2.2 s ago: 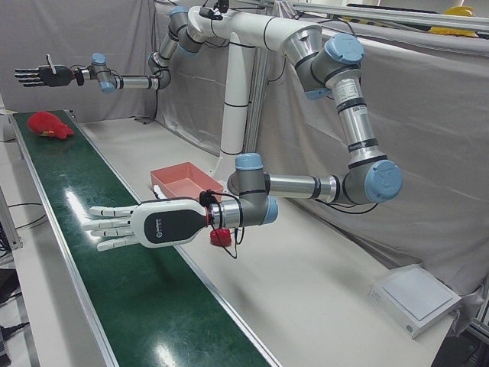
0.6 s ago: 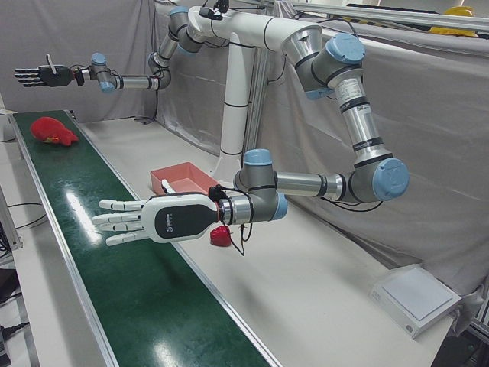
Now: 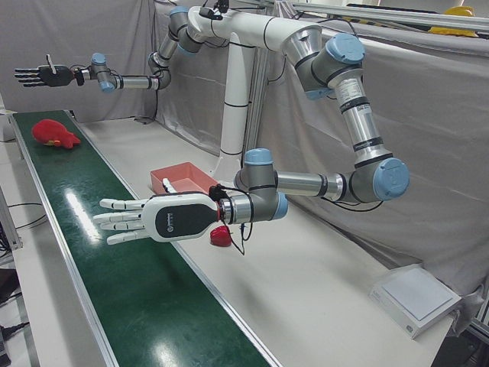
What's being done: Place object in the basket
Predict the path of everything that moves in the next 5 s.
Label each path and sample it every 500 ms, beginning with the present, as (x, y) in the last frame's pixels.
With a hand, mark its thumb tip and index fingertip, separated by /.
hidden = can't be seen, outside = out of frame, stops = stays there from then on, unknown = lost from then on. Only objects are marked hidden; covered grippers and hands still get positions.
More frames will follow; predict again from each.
red plush toy: (54, 134) (55, 136) (57, 138) (58, 140) (59, 142) (61, 145) (62, 147) (64, 149) (65, 152) (66, 154) (68, 157)
right robot hand: (165, 180)/(101, 203) (167, 183)/(104, 206) (168, 183)/(105, 207) (168, 183)/(105, 207) (168, 183)/(106, 207) (168, 184)/(106, 208) (169, 184)/(107, 210) (170, 185)/(108, 211) (170, 184)/(108, 210) (170, 182)/(108, 206) (170, 179)/(108, 202)

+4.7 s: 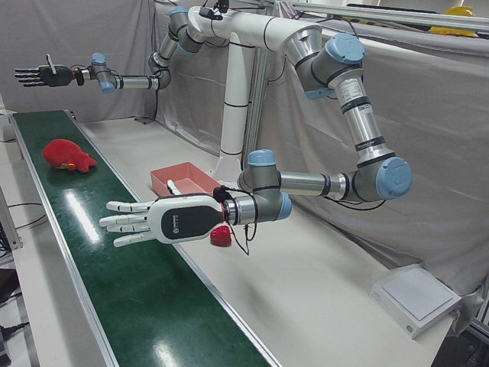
red plush toy: (67, 155) (69, 158) (70, 161) (72, 164) (74, 167) (76, 170) (78, 174) (80, 177) (82, 180) (84, 184) (86, 187)
right robot hand: (170, 181)/(108, 205) (170, 178)/(108, 200) (170, 177)/(108, 199) (169, 178)/(108, 200) (161, 180)/(100, 202) (154, 182)/(92, 203) (144, 181)/(81, 200) (134, 180)/(70, 195) (128, 181)/(63, 194) (127, 183)/(63, 197) (127, 186)/(64, 200)

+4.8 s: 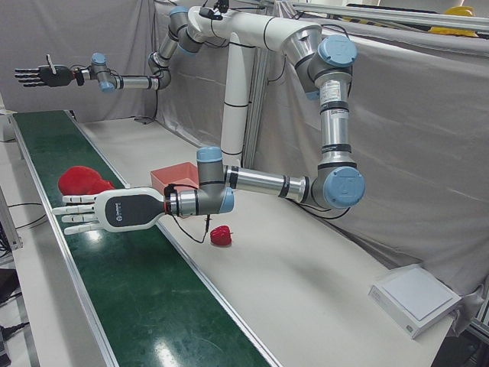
red plush toy: (86, 186) (88, 190) (90, 194) (93, 198) (95, 202) (98, 206) (101, 210) (104, 215) (107, 218) (111, 222) (115, 225)
right robot hand: (127, 185)/(63, 199) (128, 187)/(65, 201) (128, 188)/(65, 203) (128, 188)/(65, 204) (128, 189)/(66, 204) (129, 191)/(67, 207) (130, 193)/(68, 209) (131, 195)/(69, 212) (130, 200)/(69, 217) (129, 205)/(74, 219) (129, 210)/(80, 221)

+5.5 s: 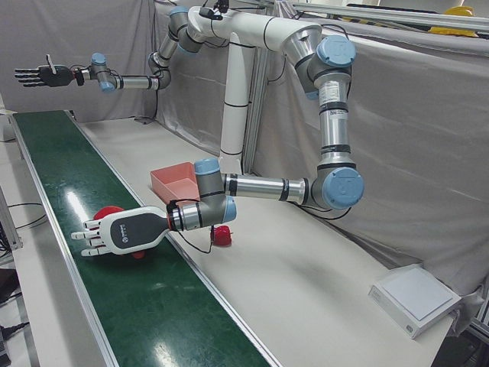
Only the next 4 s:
red plush toy: (119, 229) (123, 226) (137, 190) (153, 176) (170, 170) (180, 167) (178, 168) (181, 175) (184, 183)
right robot hand: (128, 214)/(85, 223) (131, 212)/(91, 220) (143, 178)/(106, 183) (158, 165)/(125, 169) (175, 161)/(146, 165) (185, 157)/(158, 162) (187, 152)/(157, 159) (193, 143)/(160, 153) (199, 134)/(164, 146)

